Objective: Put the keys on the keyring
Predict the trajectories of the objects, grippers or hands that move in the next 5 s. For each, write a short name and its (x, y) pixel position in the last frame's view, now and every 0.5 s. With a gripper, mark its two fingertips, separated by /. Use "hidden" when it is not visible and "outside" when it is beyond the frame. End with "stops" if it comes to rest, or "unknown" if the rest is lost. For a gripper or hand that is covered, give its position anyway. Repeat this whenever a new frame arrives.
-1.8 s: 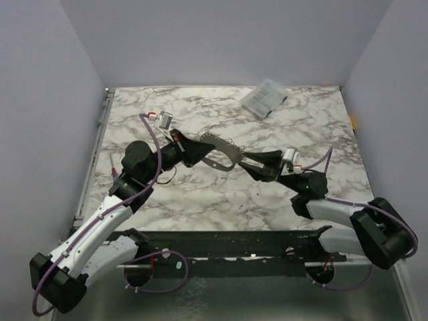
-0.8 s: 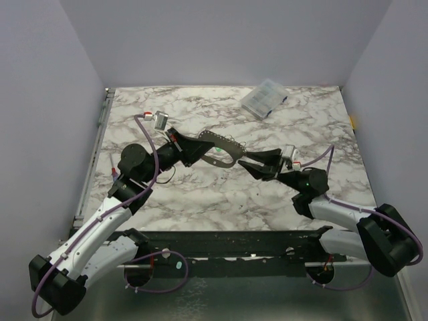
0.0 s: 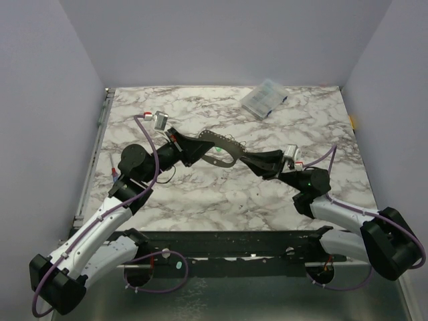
metal keyring holder plate: (220, 148) (220, 148) (220, 148) (220, 148) (220, 151) (235, 161) (241, 175) (232, 182) (231, 186) (234, 193) (235, 198)
key with blue tag: hidden hidden hidden hidden hidden hidden (223, 195) (224, 186) (228, 182) (233, 190) (236, 195)
robot's left gripper: (214, 141)/(214, 141) (214, 140)/(214, 140) (214, 140)/(214, 140) (214, 140)/(214, 140) (211, 141)/(212, 142) (198, 146)/(212, 153) (192, 148)/(209, 163) (206, 157)/(214, 177) (221, 168)/(222, 177) (228, 175)/(228, 182) (231, 177)/(231, 182)
robot's right gripper: (240, 157)/(242, 153) (240, 158)/(242, 153) (241, 156)/(242, 152) (242, 153)/(242, 153) (246, 152)/(246, 152) (247, 152)/(247, 152) (246, 154)/(246, 154) (239, 169)/(239, 169) (238, 179)/(238, 179) (237, 181)/(237, 181) (236, 183)/(236, 183)

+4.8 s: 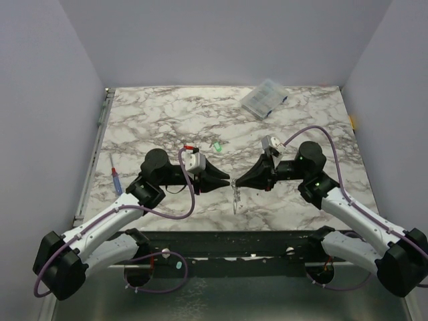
metal keyring holder plate: (236, 198) (233, 198) (233, 198) (235, 199) (234, 199) (231, 197) (228, 189) (214, 178) (190, 156) (172, 148) (175, 147)
key with blue tag: (237, 195) (233, 194) (232, 194) (234, 195) (233, 195) (230, 193) (227, 186) (212, 186) (190, 173) hidden hidden
robot's left gripper: (230, 177)/(230, 183) (232, 179)/(232, 183) (234, 181)/(234, 184) (234, 182)/(234, 183) (235, 179)/(235, 183) (235, 179)/(235, 179) (229, 174)/(229, 174) (210, 157)/(210, 157) (180, 140)/(180, 140) (163, 135)/(163, 135) (162, 135)/(162, 135)
robot's right gripper: (237, 182)/(237, 182) (236, 184)/(236, 184) (236, 184)/(236, 184) (236, 184)/(236, 184) (236, 185)/(236, 185) (237, 187)/(235, 182) (243, 182)/(243, 164) (237, 144)/(248, 135) (227, 140)/(238, 136) (218, 140)/(228, 137) (212, 143)/(221, 139)

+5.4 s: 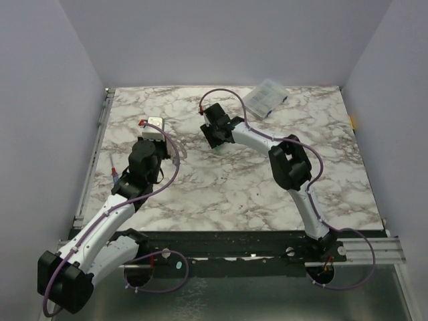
key with green tag: (216, 145) (217, 145) (220, 144) (226, 150) hidden hidden hidden (217, 165) (216, 165) hidden hidden
robot's right gripper: (212, 144)/(220, 140) (211, 144)/(218, 139) (215, 142)/(215, 142) (217, 151)/(217, 151) (213, 166)/(213, 166) (211, 169)/(214, 166) (210, 167)/(215, 163) (210, 167)/(214, 163) (210, 166)/(214, 164) (212, 168)/(214, 166) (214, 167)/(214, 167)

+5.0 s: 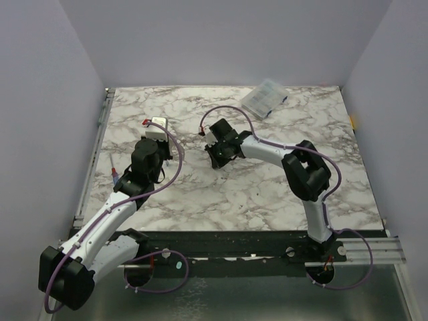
metal keyring holder plate: (175, 148) (183, 151) (193, 158) (211, 169) (215, 175) (223, 173) (217, 169) (213, 170) (216, 172) stops
key with blue tag: hidden hidden (189, 164) (207, 174) (211, 177) (218, 175) (211, 173) (207, 171) (211, 174) stops
key with green tag: hidden (216, 168) (218, 170) (231, 170) (234, 165) (231, 155) (223, 154) (218, 153) stops
robot's left gripper: (165, 136)/(165, 136) (175, 138)/(175, 138) (190, 144)/(190, 144) (206, 152)/(206, 152) (214, 160)/(214, 160) (219, 157)/(219, 157) (211, 151)/(211, 151) (211, 153)/(211, 153) (213, 156)/(213, 156) stops
robot's right gripper: (214, 167)/(214, 167) (214, 168)/(214, 168) (215, 174)/(215, 174) (229, 172)/(229, 172) (232, 167)/(232, 167) (230, 158)/(230, 158) (220, 159)/(220, 159) (217, 157)/(217, 157) stops

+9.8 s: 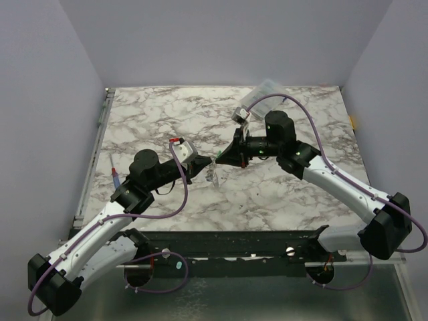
metal keyring holder plate: (213, 175) (213, 176) (213, 177) (214, 177) (215, 178) (218, 182) (219, 187) (219, 187) (219, 187) (220, 185) (221, 180)
key with blue tag: (209, 177) (212, 178) (214, 178) (213, 179) (212, 179) (215, 182) (218, 186) (219, 187) (219, 186) (219, 187) (221, 182)
key with green tag: (217, 157) (216, 161) (215, 164) (215, 167) (216, 169) (219, 174) (221, 180) (222, 181) (222, 181) (222, 179) (224, 175)
robot's left gripper: (212, 160)/(212, 160) (212, 160)/(212, 160) (212, 161)/(212, 161) (212, 160)/(212, 160) (214, 162)/(214, 162) (216, 165)/(216, 165) (219, 171)/(219, 171) (219, 171)/(219, 171) (220, 170)/(220, 170) (217, 165)/(220, 174) (214, 164)/(217, 173)
robot's right gripper: (216, 160)/(216, 160) (216, 160)/(216, 160) (216, 163)/(216, 163) (216, 166)/(218, 160) (223, 174)/(227, 156) (222, 176)/(226, 153) (222, 174)/(222, 165) (221, 174)/(221, 168) (221, 172)/(221, 170) (221, 172)/(221, 171) (222, 162)/(222, 162)

